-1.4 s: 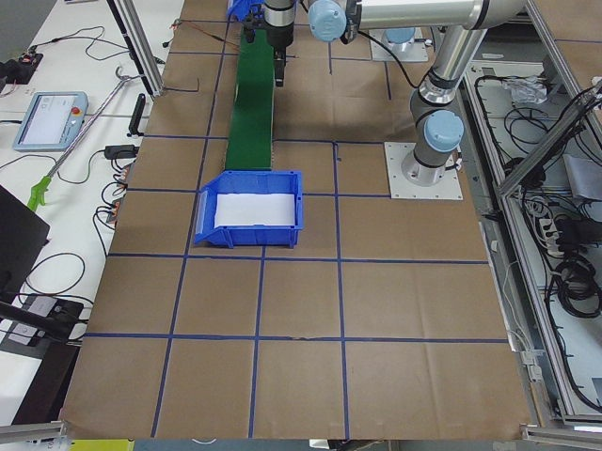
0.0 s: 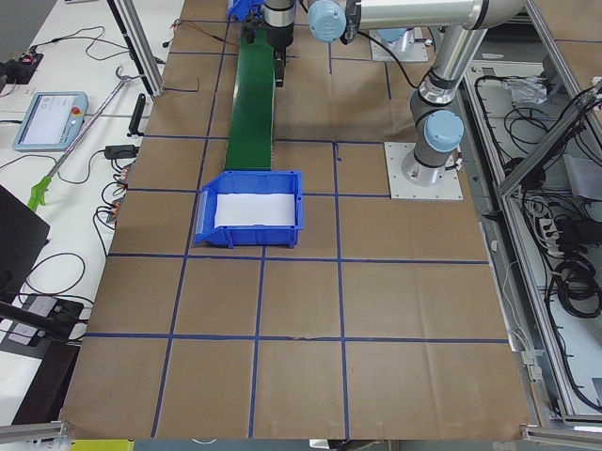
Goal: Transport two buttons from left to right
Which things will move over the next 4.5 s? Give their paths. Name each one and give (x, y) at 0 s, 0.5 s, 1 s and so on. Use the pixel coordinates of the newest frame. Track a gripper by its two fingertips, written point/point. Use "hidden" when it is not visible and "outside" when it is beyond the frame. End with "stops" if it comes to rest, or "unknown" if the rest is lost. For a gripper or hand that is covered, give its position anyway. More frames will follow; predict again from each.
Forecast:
robot's right gripper: outside (259, 1)/outside (254, 0)/outside outside outside outside outside outside outside outside

